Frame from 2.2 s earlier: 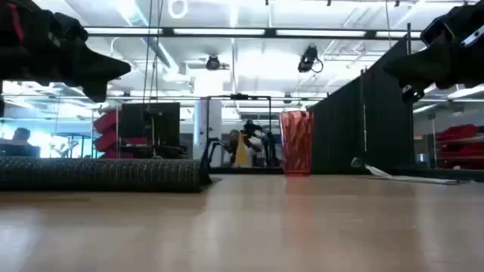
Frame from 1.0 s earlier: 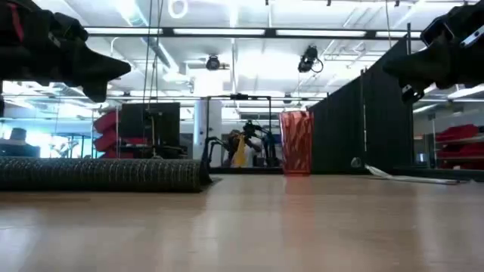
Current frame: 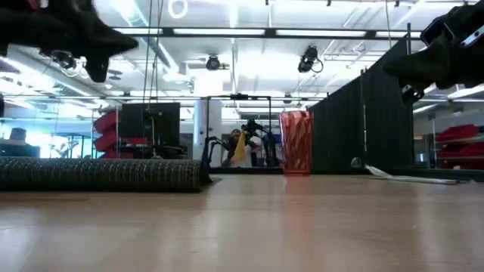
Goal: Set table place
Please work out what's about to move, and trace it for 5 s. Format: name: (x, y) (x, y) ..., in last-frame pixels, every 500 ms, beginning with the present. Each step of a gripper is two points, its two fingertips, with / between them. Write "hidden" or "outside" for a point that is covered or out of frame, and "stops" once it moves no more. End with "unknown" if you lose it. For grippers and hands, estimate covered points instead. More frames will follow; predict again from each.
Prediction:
dark woven placemat: (102, 175) (102, 175) (155, 180) (192, 187) (169, 195) (146, 203) (132, 208) (137, 206) (171, 202) (213, 201) (217, 196)
left gripper: (138, 43)/(101, 82) (115, 150)/(118, 145) (175, 167)/(184, 164) (217, 182)/(229, 179) (186, 183)/(197, 180) (155, 184)/(165, 181) (143, 184)/(153, 182) (145, 184)/(155, 182) (122, 184)/(131, 182) (133, 176)/(142, 173) (198, 153)/(204, 150)
right gripper: (383, 68)/(407, 103) (381, 64)/(406, 101) (369, 89)/(385, 107) (357, 113)/(365, 117) (348, 140)/(351, 141) (339, 167)/(337, 165) (325, 182)/(321, 178) (300, 184)/(296, 179) (301, 186)/(297, 181) (332, 175)/(328, 172) (338, 161)/(334, 156)

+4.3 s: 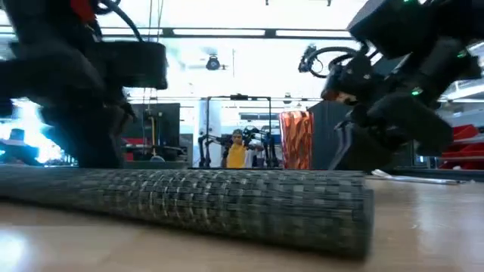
dark woven placemat: (212, 202) (216, 198) (219, 193) (208, 192) (197, 191) (185, 190) (177, 185) (188, 186) (218, 191) (246, 194) (249, 196)
left gripper: (107, 185)/(116, 183) (172, 162)/(179, 159) (237, 139)/(242, 136) (250, 151)/(256, 148) (263, 163)/(270, 160) (277, 175)/(284, 172) (252, 184)/(258, 180) (163, 162)/(169, 159) (128, 105)/(134, 103) (149, 70)/(155, 67) (139, 155)/(148, 150)
right gripper: (330, 181)/(325, 178) (336, 167)/(331, 162) (342, 152)/(337, 147) (330, 159)/(326, 154) (319, 165)/(315, 160) (308, 172)/(303, 167) (313, 183)/(308, 178) (338, 188)/(333, 183) (364, 169)/(359, 164) (380, 150)/(375, 146) (393, 181)/(386, 175)

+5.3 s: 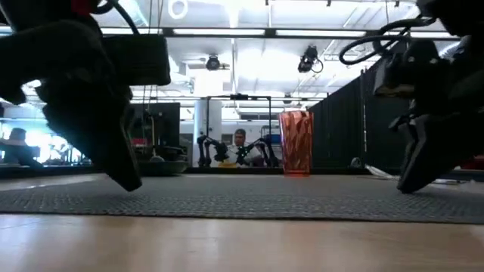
orange cloth napkin: hidden hidden hidden hidden hidden hidden hidden (9, 70) (93, 96) (166, 116) (189, 112)
left gripper: (129, 191)/(141, 185) (138, 168)/(144, 165) (123, 145)/(131, 142) (193, 83)/(204, 79) outside outside outside outside outside outside outside
right gripper: (406, 193)/(398, 188) (389, 179)/(383, 174) (392, 185)/(385, 180) (397, 175)/(388, 172) (418, 173)/(400, 172) (457, 174)/(428, 173) (445, 163)/(420, 161) (420, 149)/(403, 146) (359, 98)/(348, 95) (302, 70)/(296, 66) (252, 127)/(249, 120)

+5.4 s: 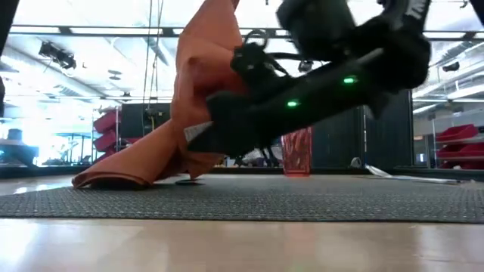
dark woven placemat: (250, 200) (251, 199) (253, 198) (253, 198) (254, 197) (255, 197) (257, 196) stops
orange cloth napkin: (188, 112) (181, 112) (183, 110) (185, 115) (182, 111) (179, 107) (178, 104) (191, 103) (236, 88) (292, 64) (300, 65)
right gripper: (188, 147)/(208, 142) (170, 178)/(163, 171) (169, 157)/(165, 153) (247, 98)/(244, 94) (221, 128)/(222, 123) (194, 157)/(199, 151) (178, 174)/(184, 168) (221, 132)/(221, 126) (312, 56)/(308, 49) (353, 32)/(349, 26) outside

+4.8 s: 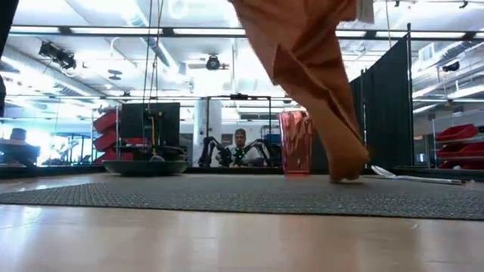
orange cloth napkin: (310, 60) (286, 72) (299, 94) (277, 92) (275, 94) (279, 89) (291, 90) (265, 125) (242, 215) (234, 216) (237, 219)
left gripper: outside outside outside outside outside outside outside (68, 15)/(79, 11) (53, 7)/(67, 2) (125, 74)/(135, 70) (119, 148)/(131, 144)

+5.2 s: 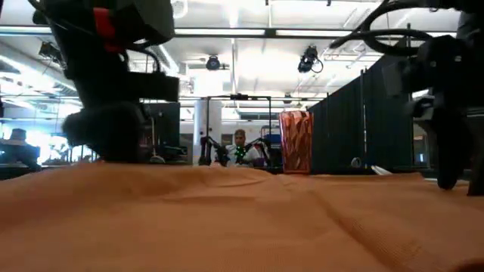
orange cloth napkin: (238, 221) (243, 222) (244, 222) (244, 222) (244, 222) (244, 222) (244, 220) (251, 216) stops
left gripper: (117, 178)/(130, 173) (123, 156)/(134, 153) (132, 154)/(144, 151) (123, 176)/(139, 170) (118, 189)/(134, 179) (117, 189)/(128, 182) (117, 182)/(124, 178) (119, 158)/(126, 155) (124, 165)/(133, 156) (126, 188)/(135, 176) (130, 191)/(135, 181)
right gripper: (475, 195)/(445, 189) (474, 153)/(443, 152) (465, 142)/(424, 142) (474, 165)/(432, 162) (482, 182)/(444, 178) (480, 191)/(451, 185) (474, 184)/(462, 177) (469, 154)/(461, 148) (469, 144)/(462, 139) (473, 153)/(466, 147) (474, 153)/(467, 147)

